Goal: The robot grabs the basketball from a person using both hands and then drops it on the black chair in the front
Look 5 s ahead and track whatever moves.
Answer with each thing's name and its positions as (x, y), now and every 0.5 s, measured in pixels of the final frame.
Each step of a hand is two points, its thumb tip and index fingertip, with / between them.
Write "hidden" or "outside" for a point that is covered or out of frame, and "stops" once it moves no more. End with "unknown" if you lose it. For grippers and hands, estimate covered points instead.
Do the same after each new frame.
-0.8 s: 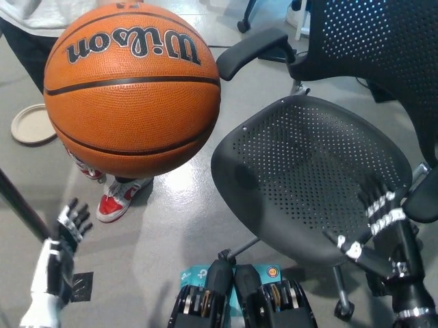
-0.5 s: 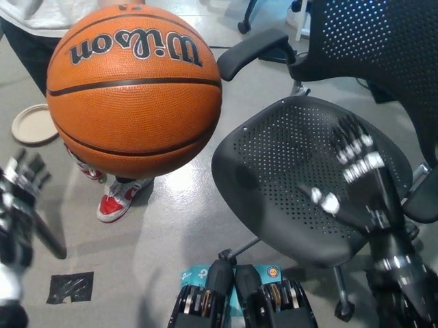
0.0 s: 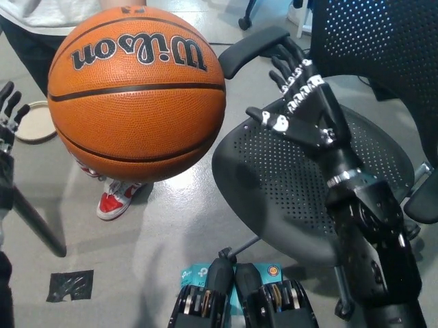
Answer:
orange basketball: (137, 94) (131, 95) (132, 98) (135, 100) (134, 103) (133, 104) (148, 93) (179, 60) (241, 30) (294, 45) (315, 73)
left robot hand: (0, 111)/(11, 83) (0, 91)/(3, 59) (0, 95)/(21, 62) (1, 97)/(34, 63) (6, 97)/(36, 65) (34, 96)/(47, 71) (71, 89)/(69, 69) (102, 47)/(98, 34) (169, 2)/(161, 0) (235, 8)/(223, 13) (268, 31)/(255, 42)
right robot hand: (247, 110)/(285, 38) (229, 98)/(263, 40) (230, 86)/(254, 25) (231, 85)/(238, 36) (222, 97)/(217, 66) (212, 94)/(212, 59) (223, 75)/(228, 45) (259, 35)/(269, 20) (324, 0)/(335, 0) (370, 16)/(373, 14) (385, 49)/(388, 49)
human hand: outside outside outside outside outside outside outside outside (96, 79)/(84, 104) (35, 45)/(48, 72) (41, 48)/(54, 74)

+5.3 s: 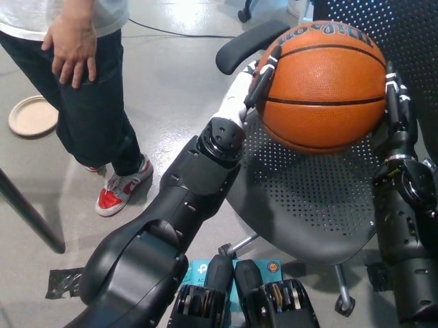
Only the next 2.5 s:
orange basketball: (320, 87) (307, 136) (319, 120) (354, 128) (358, 128) (335, 118)
left robot hand: (279, 46)/(264, 57) (296, 53)/(275, 60) (252, 45)/(240, 44) (219, 84)/(217, 74) (148, 166)/(158, 140) (60, 217)/(77, 189)
right robot hand: (390, 63)/(394, 70) (385, 62)/(416, 66) (427, 68)/(437, 68) outside (369, 191)/(425, 154) (321, 241)/(371, 189)

